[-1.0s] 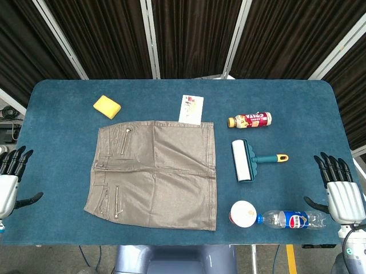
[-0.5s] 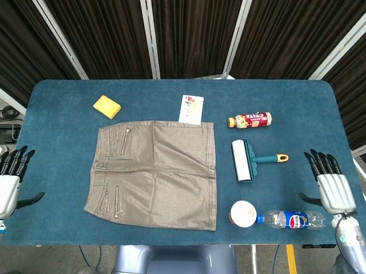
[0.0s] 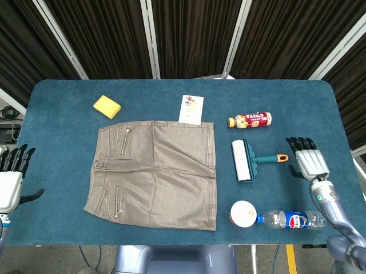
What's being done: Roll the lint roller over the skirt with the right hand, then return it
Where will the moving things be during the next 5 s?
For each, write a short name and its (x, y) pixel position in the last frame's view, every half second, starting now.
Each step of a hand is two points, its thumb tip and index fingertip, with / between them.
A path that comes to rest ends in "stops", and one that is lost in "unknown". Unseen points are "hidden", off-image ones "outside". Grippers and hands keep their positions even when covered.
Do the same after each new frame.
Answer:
teal lint roller: (252, 160) (252, 160) (252, 160) (245, 158) (216, 162) (187, 172) (176, 180) (196, 163) (192, 169) (175, 188) (177, 188)
left robot hand: (44, 190)/(35, 148) (43, 188)/(34, 147) (42, 188)/(33, 147) (42, 188)/(33, 147) (42, 188)/(32, 146) (40, 188)/(29, 145) (39, 187)/(26, 145) (40, 187)/(28, 144) stops
right robot hand: (289, 166)/(286, 138) (272, 163)/(265, 143) (262, 150)/(265, 144) (265, 162)/(258, 147) (235, 160)/(227, 147) (201, 164)/(195, 153) (186, 171)/(181, 162) (205, 158)/(201, 147) (201, 164)/(197, 153) (183, 180)/(178, 171) (185, 180)/(180, 170)

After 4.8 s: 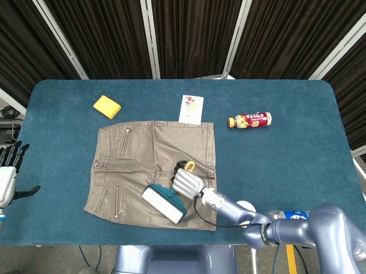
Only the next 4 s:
teal lint roller: (169, 197) (189, 175) (202, 163) (182, 188) (181, 189) (209, 165) (231, 156) (245, 154) (245, 154)
right robot hand: (177, 187)/(172, 179) (197, 169)/(192, 157) (213, 160)/(209, 148) (191, 181)/(187, 171) (189, 181)/(185, 171) (220, 161)/(216, 149) (241, 155)/(238, 138) (262, 156)/(258, 132) (289, 167)/(282, 127)

